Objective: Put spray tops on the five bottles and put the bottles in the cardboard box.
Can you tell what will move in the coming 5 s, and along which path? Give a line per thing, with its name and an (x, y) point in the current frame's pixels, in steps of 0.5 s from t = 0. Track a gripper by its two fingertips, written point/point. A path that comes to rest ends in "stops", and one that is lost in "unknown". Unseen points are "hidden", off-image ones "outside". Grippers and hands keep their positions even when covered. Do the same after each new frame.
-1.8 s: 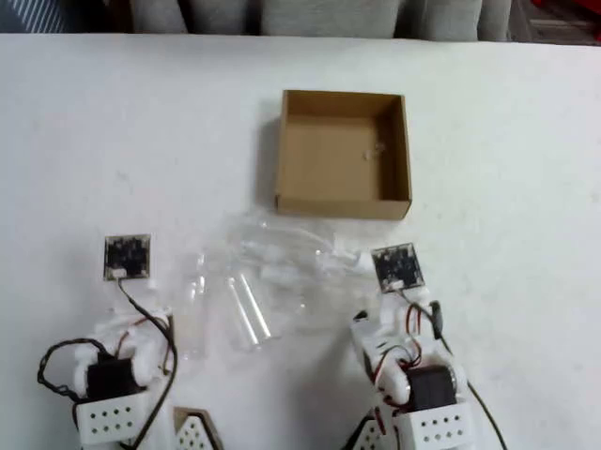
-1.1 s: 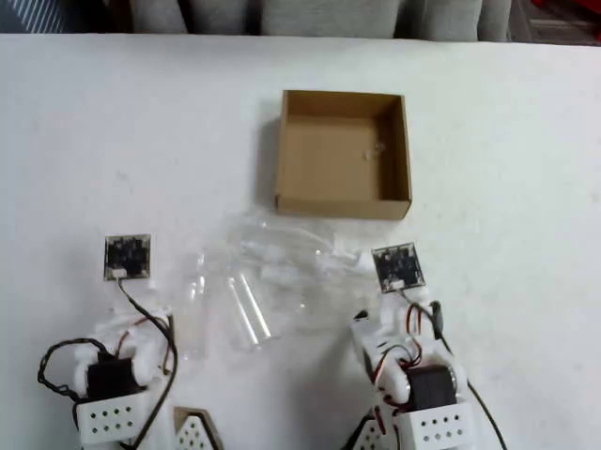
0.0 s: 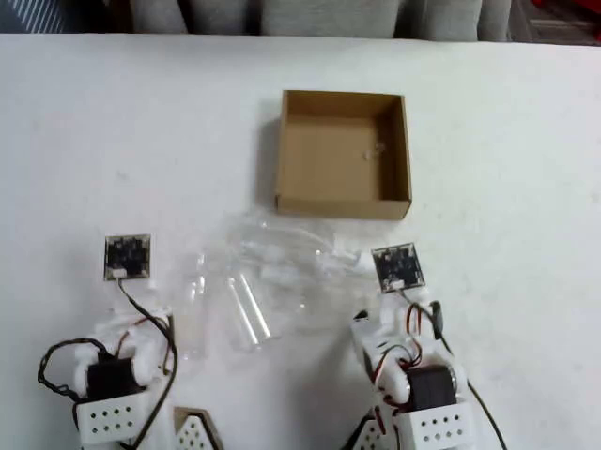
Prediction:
clear plastic bottle: (192, 305) (192, 305) (192, 305) (192, 305) (192, 305) (192, 305) (191, 304) (187, 303) (177, 298) (160, 290) (150, 285)
left gripper: (133, 289)/(148, 289) (133, 289)/(148, 289) (127, 284)/(148, 285) (124, 275)/(157, 277) (141, 267)/(179, 272) (153, 271)/(194, 277) (161, 280)/(204, 288) (167, 286)/(210, 293) (164, 286)/(206, 292) (145, 280)/(187, 280) (134, 276)/(176, 274)
right gripper: (370, 302)/(385, 298) (370, 302)/(385, 298) (384, 302)/(399, 299) (412, 303)/(428, 303) (433, 306)/(452, 309) (434, 303)/(457, 306) (424, 298)/(451, 298) (423, 299)/(450, 298) (424, 300)/(451, 299) (429, 300)/(455, 299) (420, 290)/(447, 286)

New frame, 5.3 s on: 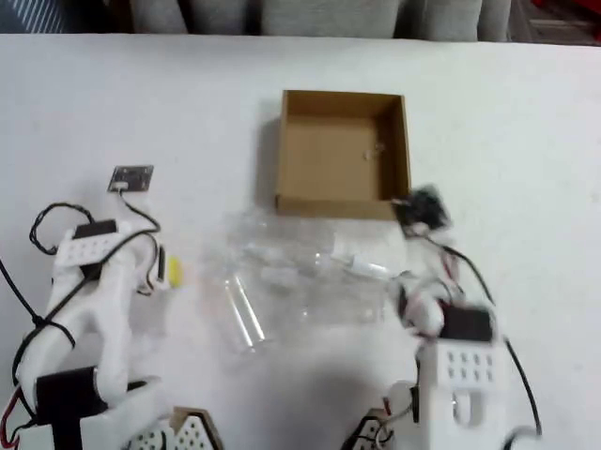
clear plastic bottle: (284, 238) (284, 238) (285, 234) (292, 233) stops
white spray top: (349, 261) (349, 261) (359, 254) (414, 235) (467, 240) (502, 265) (525, 281) stops
white spray top: (387, 284) (387, 284) (391, 287) (421, 297) (444, 303) (451, 305) (455, 306) (455, 306) (455, 306) (460, 306) (465, 306)
right gripper: (402, 276)/(430, 264) (361, 274)/(387, 257) (369, 268)/(388, 252) (426, 255)/(442, 240) (480, 264)/(496, 249) (517, 288)/(532, 273) (542, 308)/(560, 292) (548, 324)/(575, 306) (539, 313)/(565, 296) (501, 318)/(522, 298) (464, 323)/(479, 300)

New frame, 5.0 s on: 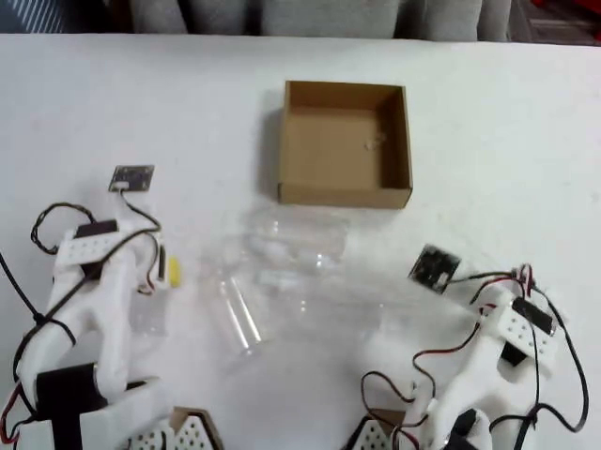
clear plastic bottle: (150, 285) (150, 285) (150, 285) (150, 285) (150, 285) (150, 285) (150, 285) (150, 285) (150, 285) (150, 285) (160, 277)
white spray top: (465, 306) (475, 307) (475, 307) (477, 305) (485, 300) (485, 300) (485, 300) (485, 300) (485, 300) (485, 292) (488, 275)
left gripper: (134, 276)/(176, 274) (134, 276)/(176, 274) (134, 276)/(176, 274) (134, 276)/(176, 274) (134, 276)/(176, 274) (134, 276)/(176, 274) (134, 276)/(176, 274) (134, 276)/(176, 274) (134, 276)/(176, 274) (134, 276)/(176, 274) (146, 264)/(187, 265)
right gripper: (464, 323)/(479, 300) (498, 320)/(525, 306) (504, 331)/(532, 323) (513, 314)/(543, 313) (512, 279)/(543, 283) (507, 267)/(539, 273) (485, 279)/(516, 285) (483, 281)/(515, 287) (483, 280)/(513, 285) (485, 278)/(503, 283) (486, 262)/(505, 267)

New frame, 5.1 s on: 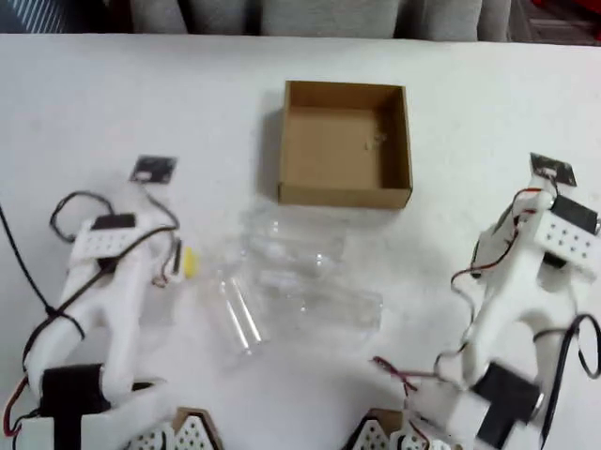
clear plastic bottle: (162, 276) (214, 239) (252, 218) (259, 210) (254, 214) (254, 222) (257, 229) (258, 231) stops
white spray top: (488, 272) (467, 240) (449, 190) (391, 124) (324, 91) (297, 95) (290, 108) (290, 114) (282, 126) (275, 146) (269, 166)
left gripper: (148, 262)/(190, 263) (203, 220)/(243, 234) (239, 201)/(279, 225) (241, 193)/(285, 216) (237, 193)/(284, 212) (239, 198)/(287, 217) (243, 204)/(290, 223) (245, 206)/(291, 225) (246, 208)/(292, 227) (245, 210)/(290, 230) (244, 211)/(288, 233)
right gripper: (486, 259)/(505, 263) (457, 233)/(478, 233) (435, 177)/(464, 179) (377, 97)/(415, 97) (309, 55)/(354, 51) (282, 59)/(327, 56) (278, 74)/(319, 74) (278, 82)/(320, 81) (267, 95)/(308, 92) (259, 121)/(296, 116) (251, 146)/(285, 140)

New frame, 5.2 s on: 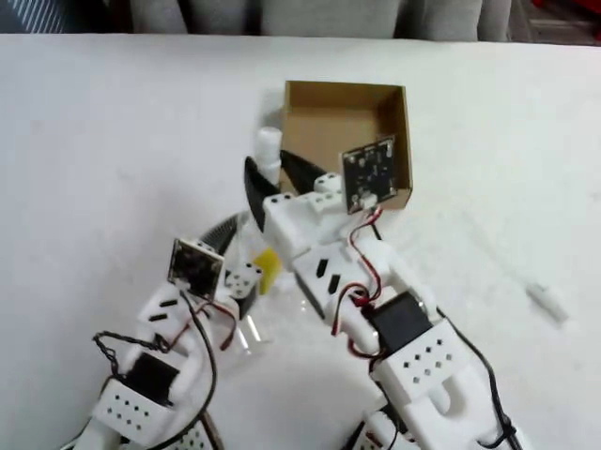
white spray top: (266, 174) (261, 190) (261, 192) (262, 192) (263, 194) (264, 196) (264, 199) (266, 199) stops
right gripper: (248, 157)/(281, 150) (243, 177)/(274, 166) (263, 156)/(283, 150) (264, 131)/(277, 128) (262, 141)/(273, 138) (260, 156)/(271, 152) (258, 162)/(269, 157) (265, 168)/(277, 164) (328, 159)/(342, 156) (388, 149)/(409, 146) (387, 157)/(412, 155)

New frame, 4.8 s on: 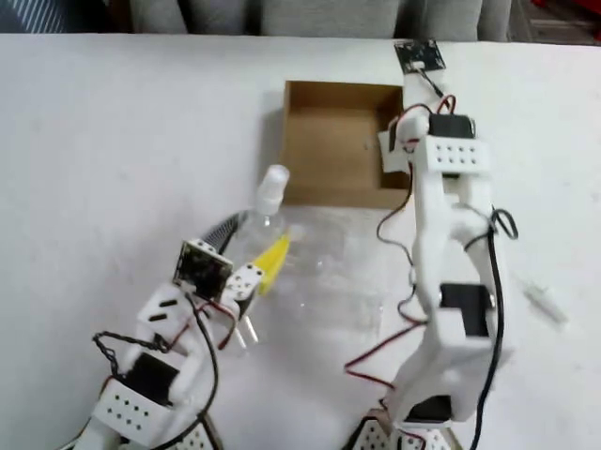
cardboard box: (346, 144) (338, 145) (324, 159) (316, 172) (317, 179) stops
clear plastic bottle: (259, 235) (259, 235) (249, 229) (243, 226) (242, 224) (239, 215) (242, 203) (252, 196) (262, 191) (263, 193) (269, 199)
clear plastic bottle: (296, 234) (296, 234) (298, 245) (299, 256) (300, 262) stops
clear plastic bottle: (329, 313) (329, 313) (329, 318) (328, 329) (326, 346) (326, 352) stops
white spray top: (269, 199) (269, 199) (257, 192) (251, 188) (249, 186) (240, 177) (230, 163) (236, 149) (247, 139) (249, 140) (255, 144)
left gripper: (245, 212)/(292, 233) (245, 212)/(292, 233) (233, 208)/(284, 225) (225, 205)/(280, 220) (223, 203)/(279, 217) (221, 191)/(276, 204) (223, 179)/(274, 187) (232, 175)/(279, 174) (241, 172)/(286, 165) (243, 174)/(288, 167) (252, 179)/(296, 173)
right gripper: (389, 150)/(417, 148) (385, 167)/(406, 165) (374, 176)/(391, 172) (368, 187)/(383, 182) (368, 192)/(386, 186) (371, 200)/(393, 193) (364, 225)/(386, 217) (323, 246)/(339, 238) (273, 264)/(284, 258) (257, 271)/(267, 263) (254, 267)/(262, 260)

